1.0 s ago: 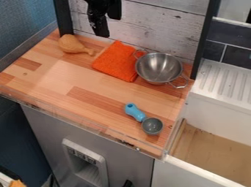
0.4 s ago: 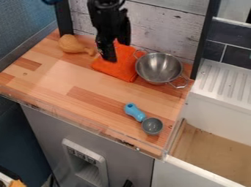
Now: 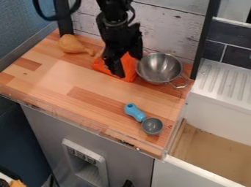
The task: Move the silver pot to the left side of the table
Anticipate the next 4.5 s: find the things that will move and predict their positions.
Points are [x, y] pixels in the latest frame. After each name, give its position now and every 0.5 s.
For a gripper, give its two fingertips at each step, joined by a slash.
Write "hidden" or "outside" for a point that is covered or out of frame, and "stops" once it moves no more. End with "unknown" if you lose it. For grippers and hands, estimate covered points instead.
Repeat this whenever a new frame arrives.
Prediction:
silver pot: [159, 69] [159, 69] [160, 69] [161, 68] [141, 64] [107, 63] [68, 63] [37, 63] [35, 63] [34, 64]
robot gripper: [121, 77]/[138, 59] [131, 88]/[149, 72] [139, 92]/[154, 78] [145, 86]/[152, 78] [127, 78]/[132, 71] [96, 76]/[99, 68] [60, 77]/[62, 68] [31, 78]/[33, 67] [32, 80]/[34, 65] [32, 83]/[36, 62]

